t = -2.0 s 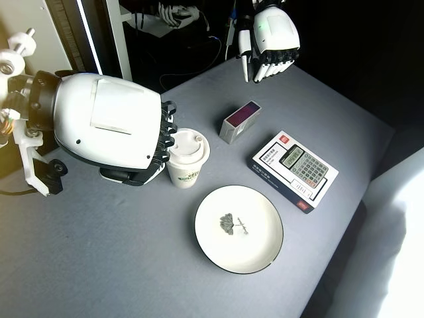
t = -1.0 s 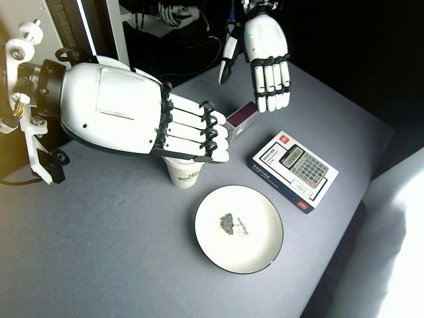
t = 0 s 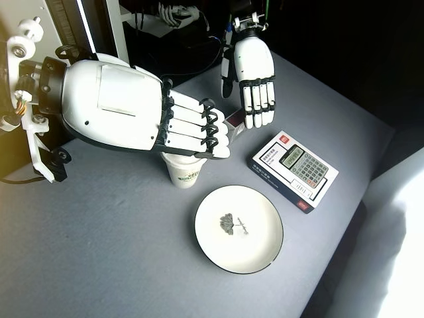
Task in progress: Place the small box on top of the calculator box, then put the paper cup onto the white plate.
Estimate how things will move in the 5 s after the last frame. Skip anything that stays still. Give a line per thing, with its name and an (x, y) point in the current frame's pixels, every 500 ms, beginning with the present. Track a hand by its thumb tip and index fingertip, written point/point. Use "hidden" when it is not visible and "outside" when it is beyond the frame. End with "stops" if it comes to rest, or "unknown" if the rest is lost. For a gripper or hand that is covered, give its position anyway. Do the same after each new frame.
small grey box with maroon side: (240, 123) (240, 123) (237, 120) (235, 117) (236, 115) (252, 117) (266, 132) (276, 142) (284, 148) (291, 153) (290, 156)
left robot hand: (174, 104)/(223, 117) (174, 104)/(222, 118) (174, 104)/(221, 118) (174, 104)/(222, 118) (174, 104)/(222, 118) (174, 105)/(222, 118) (173, 112)/(221, 128) (174, 117)/(221, 134) (175, 119)/(221, 134) (177, 119)/(223, 134) (180, 117)/(230, 129)
right robot hand: (225, 97)/(249, 128) (227, 103)/(248, 134) (230, 110)/(246, 139) (232, 110)/(244, 133) (237, 109)/(246, 127) (251, 109)/(263, 129) (267, 122)/(280, 142) (278, 131)/(291, 153) (286, 137)/(299, 159) (290, 141)/(306, 167) (274, 141)/(312, 176)

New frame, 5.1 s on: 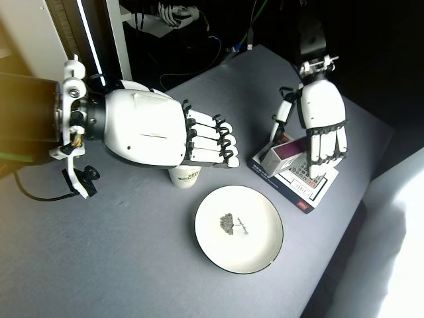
white paper cup with lid: (187, 158) (187, 158) (187, 158) (187, 158) (187, 158) (186, 158) (185, 158) (184, 156) (209, 158) hidden hidden
left robot hand: (180, 117)/(231, 128) (192, 113)/(241, 113) (187, 122)/(235, 122) (182, 132)/(229, 131) (177, 141)/(223, 140) (177, 138)/(221, 136) (175, 139)/(214, 137) (175, 136)/(210, 132) (201, 135)/(235, 131) (230, 156)/(268, 154) (240, 183)/(283, 186)
right robot hand: (271, 141)/(313, 178) (266, 127)/(333, 162) (249, 110)/(301, 147) (231, 94)/(270, 132) (214, 77)/(238, 117) (219, 80)/(247, 119) (222, 81)/(250, 119) (224, 83)/(251, 120) stops

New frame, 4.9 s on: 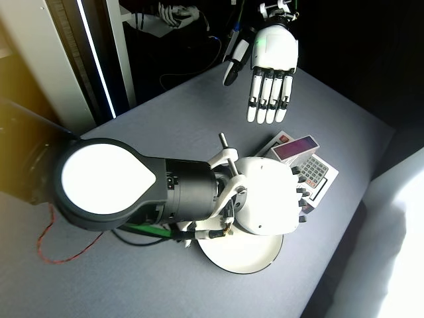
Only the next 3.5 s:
left robot hand: (242, 180)/(285, 183) (235, 189)/(279, 193) (233, 191)/(283, 197) (228, 185)/(292, 198) (224, 171)/(301, 200) (211, 157)/(295, 189) (178, 139)/(258, 158) (159, 137)/(225, 144)

